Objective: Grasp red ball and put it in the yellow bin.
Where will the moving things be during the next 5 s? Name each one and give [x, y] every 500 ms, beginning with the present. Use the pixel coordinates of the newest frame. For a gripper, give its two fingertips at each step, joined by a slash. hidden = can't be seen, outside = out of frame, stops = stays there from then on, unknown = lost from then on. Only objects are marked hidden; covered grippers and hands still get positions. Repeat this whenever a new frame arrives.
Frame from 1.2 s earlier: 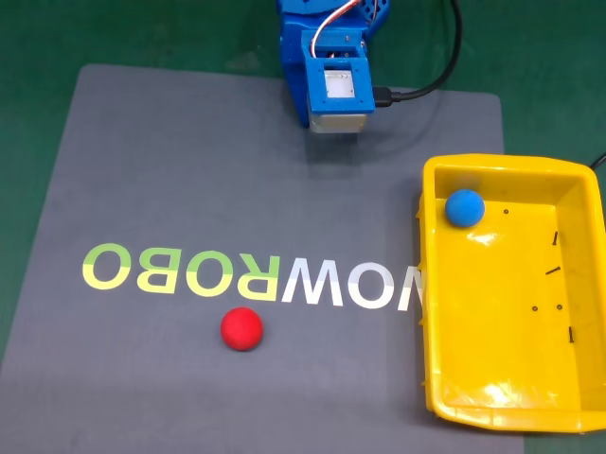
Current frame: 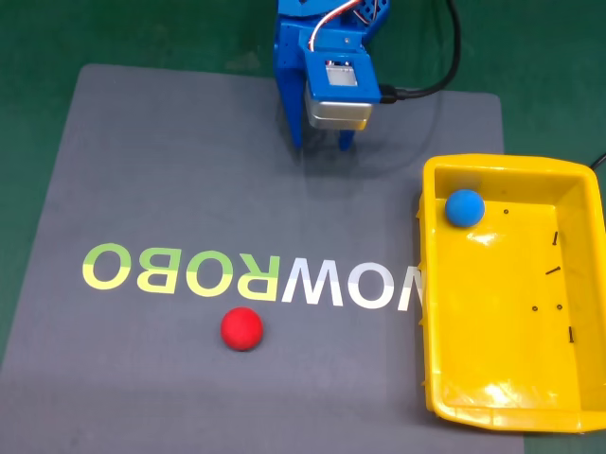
red ball: [241, 329] [241, 329] [241, 329] [241, 329] hidden hidden hidden hidden hidden [534, 247] [505, 293]
blue gripper: [298, 148]/[345, 149] [253, 204]/[308, 205] [206, 269]/[271, 268] [206, 300]/[287, 297] [206, 323]/[281, 322] [209, 333]/[269, 333] [229, 330]/[275, 329] [284, 316]/[332, 311] [415, 287]/[460, 270] [521, 264]/[565, 236] [522, 264]/[580, 234]

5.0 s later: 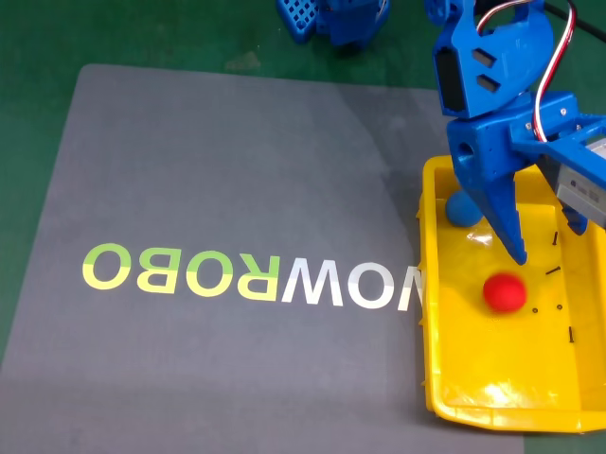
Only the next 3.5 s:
red ball: [505, 293] [549, 383] [559, 388] [567, 392] stops
blue gripper: [522, 264]/[580, 234] [517, 247]/[577, 217] [397, 195]/[429, 181] [297, 152]/[308, 150] [291, 132]/[302, 131] [292, 112]/[303, 112] stops

